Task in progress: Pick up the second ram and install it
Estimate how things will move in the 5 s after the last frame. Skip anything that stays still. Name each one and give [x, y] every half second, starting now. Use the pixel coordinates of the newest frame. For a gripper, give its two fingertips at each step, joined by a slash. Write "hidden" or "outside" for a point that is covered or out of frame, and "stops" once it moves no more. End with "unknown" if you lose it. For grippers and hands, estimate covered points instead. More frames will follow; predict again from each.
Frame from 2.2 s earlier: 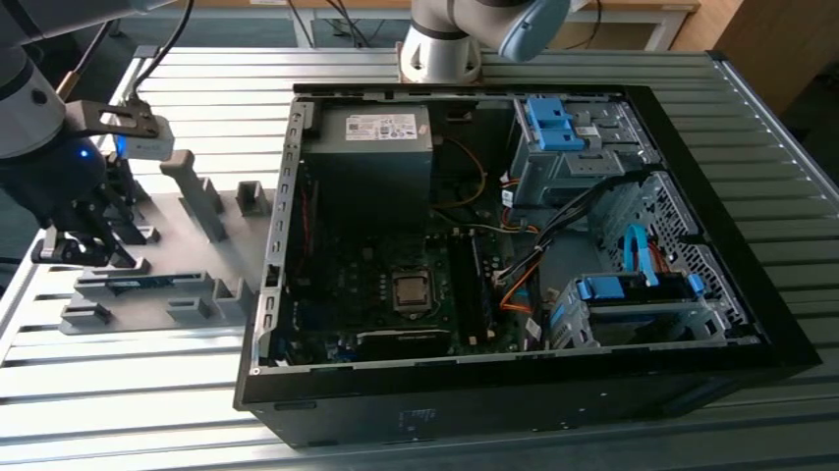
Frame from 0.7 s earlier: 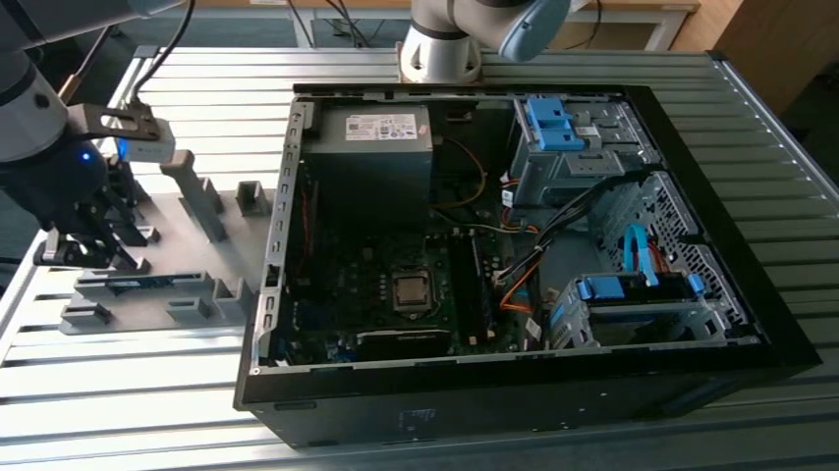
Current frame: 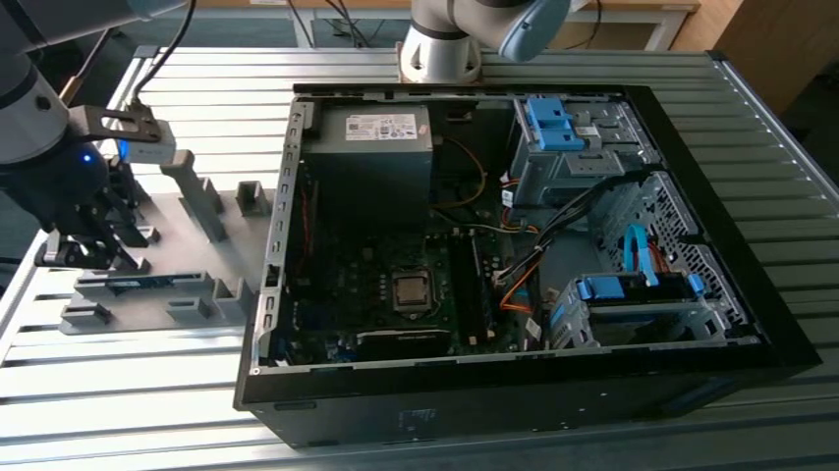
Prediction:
gripper: [142, 251]/[134, 272] [144, 253]/[135, 274] [144, 254]/[136, 274] [145, 254]/[137, 275] [146, 256]/[137, 277] [146, 260]/[137, 281] [144, 263]/[136, 284] [146, 267]/[138, 288] [146, 271]/[139, 291] [146, 273]/[139, 293] [146, 278]/[141, 292]

